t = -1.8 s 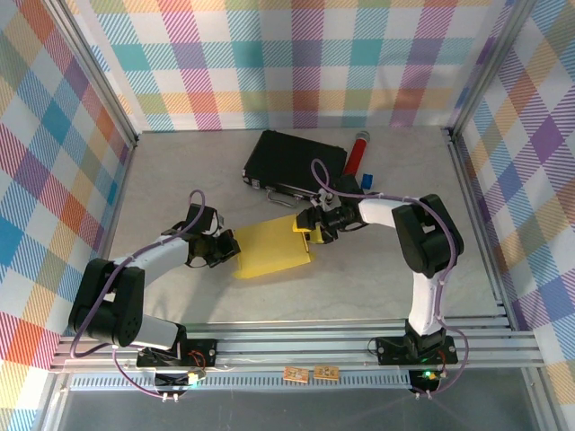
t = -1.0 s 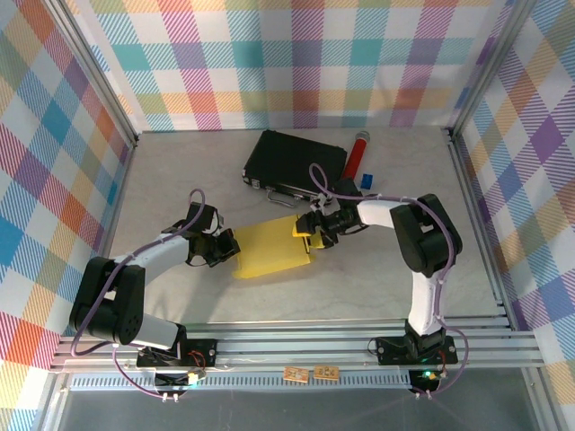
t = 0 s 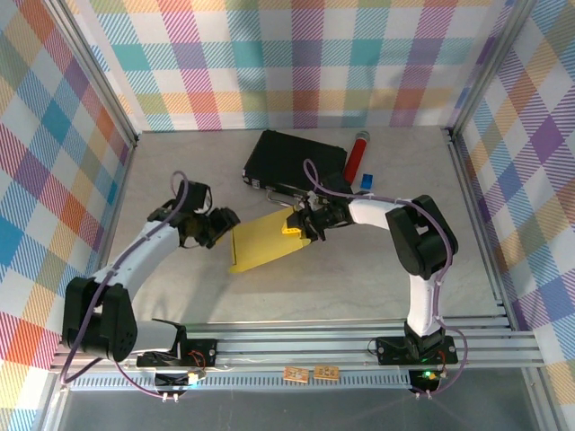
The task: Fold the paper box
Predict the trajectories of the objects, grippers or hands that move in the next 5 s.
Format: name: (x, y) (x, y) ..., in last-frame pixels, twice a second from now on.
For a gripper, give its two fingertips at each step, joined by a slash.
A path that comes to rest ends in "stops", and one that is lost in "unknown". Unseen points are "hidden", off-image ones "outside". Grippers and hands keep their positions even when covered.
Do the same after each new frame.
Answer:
yellow paper box: (270, 239) (282, 214) (283, 214) (285, 210) (287, 206) (283, 218) (275, 240) (274, 245) stops
robot's left gripper: (222, 236)/(235, 224) (219, 229)/(227, 208) (245, 231)/(248, 207) (262, 227)/(260, 205) (263, 217)/(262, 205) (261, 224)/(260, 214) (247, 249)/(247, 240) (247, 258)/(248, 249) stops
robot's right gripper: (284, 231)/(289, 237) (301, 205)/(305, 214) (305, 205)/(308, 215) (307, 200)/(310, 210) (308, 200)/(311, 210) (312, 184)/(320, 207) (339, 193)/(347, 202) (320, 232)/(331, 229) (316, 234)/(324, 229) (313, 235)/(319, 231) (318, 235)/(319, 234)

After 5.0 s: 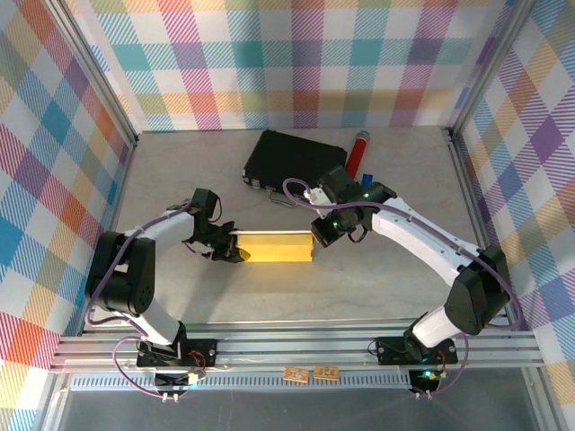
robot's right gripper: (318, 234)/(318, 234) (316, 233)/(316, 232) (314, 235)/(315, 235) (314, 235)/(314, 235) (314, 239)/(315, 239) (314, 238)/(315, 238) (313, 240)/(315, 239) (304, 237)/(312, 238) (311, 218)/(321, 223) (310, 225)/(321, 229) (315, 230)/(323, 227)

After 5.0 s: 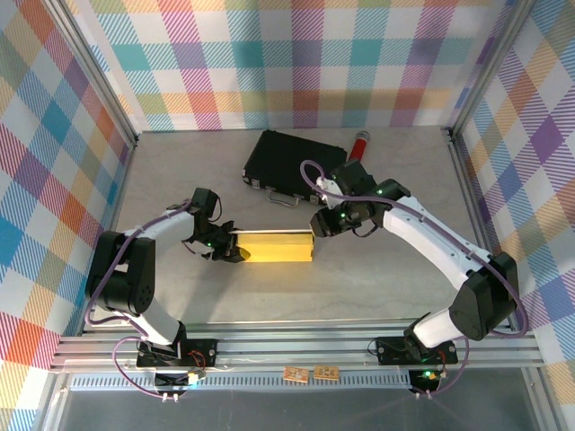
robot's left gripper: (247, 256)/(248, 248) (246, 255)/(247, 247) (246, 255)/(247, 247) (246, 256)/(247, 247) (246, 255)/(247, 247) (246, 255)/(247, 247) (247, 255)/(247, 247) (247, 255)/(247, 247) (233, 262)/(236, 237) (201, 223)/(207, 216) (221, 221)/(230, 221)
robot's right gripper: (314, 229)/(322, 226) (314, 234)/(321, 230) (314, 231)/(318, 229) (315, 226)/(315, 226) (313, 226)/(314, 226) (313, 228)/(313, 228) (312, 229)/(313, 229) (313, 236)/(314, 236) (314, 234)/(315, 234) stops

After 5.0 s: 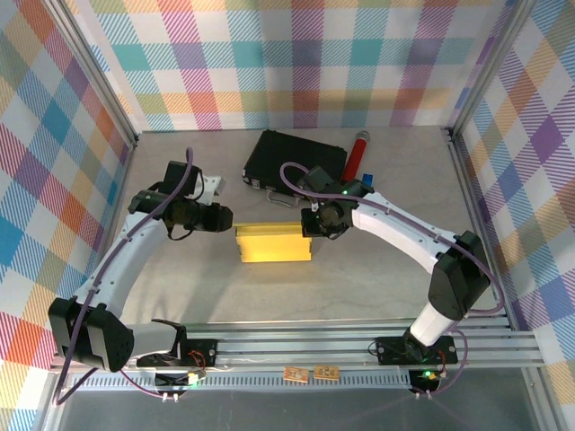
robot's left gripper: (221, 221)/(230, 222) (226, 222)/(236, 228) (228, 222)/(239, 230) (229, 222)/(239, 230) (236, 223)/(241, 227) (237, 222)/(240, 223) (239, 223)/(240, 224) (243, 226)/(244, 226) (246, 228)/(246, 228) (248, 227)/(248, 227) (250, 216)/(250, 216)

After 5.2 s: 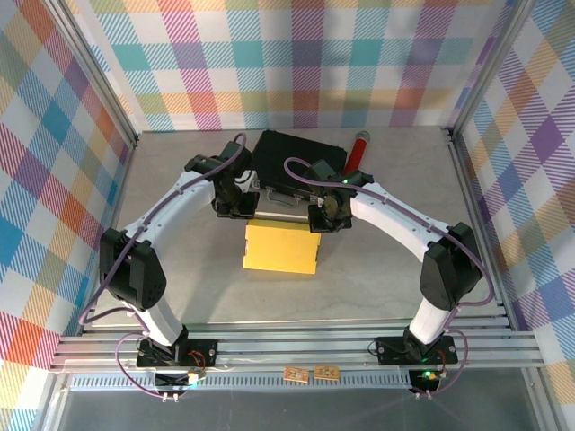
yellow paper box: (282, 244) (282, 243) (281, 242) (284, 243) (290, 240) (293, 244) (296, 246) (298, 249) (299, 252) (300, 255) (302, 257)
robot's left gripper: (250, 217)/(250, 217) (251, 214)/(251, 214) (251, 212)/(252, 212) (254, 215)/(254, 215) (260, 211)/(260, 211) (257, 222)/(257, 222) (259, 227)/(259, 227) (261, 230)/(261, 230) (261, 232)/(261, 232) (264, 234)/(264, 234) (263, 237)/(263, 237)
robot's right gripper: (320, 229)/(321, 229) (321, 229)/(322, 229) (321, 229)/(322, 229) (319, 228)/(320, 228) (318, 223)/(318, 223) (318, 223)/(319, 223) (320, 225)/(320, 225) (315, 224)/(321, 225) (306, 229)/(323, 250) (292, 226)/(302, 257) (288, 226)/(295, 253)

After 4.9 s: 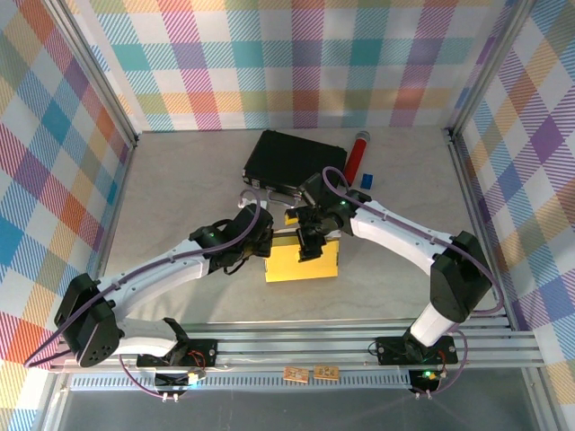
yellow paper box: (302, 257) (301, 258) (303, 264) (305, 264) (315, 238) (317, 214) (319, 217) (322, 223) (328, 229) (328, 232) (327, 233)
robot's left gripper: (263, 236)/(263, 236) (262, 238)/(262, 238) (264, 243)/(264, 243) (267, 241)/(267, 241) (280, 213)/(280, 213) (286, 188)/(286, 188) (286, 196)/(286, 196) (288, 203)/(288, 203) (298, 215)/(298, 215) (295, 220)/(300, 222) (275, 211)/(293, 202)
robot's right gripper: (288, 226)/(296, 254) (287, 228)/(293, 248) (290, 237)/(294, 249) (293, 239)/(294, 245) (306, 214)/(307, 220) (309, 191)/(310, 198) (309, 195)/(312, 207) (311, 202)/(314, 217) (317, 210)/(322, 233) (319, 214)/(322, 230) (320, 215)/(322, 230)

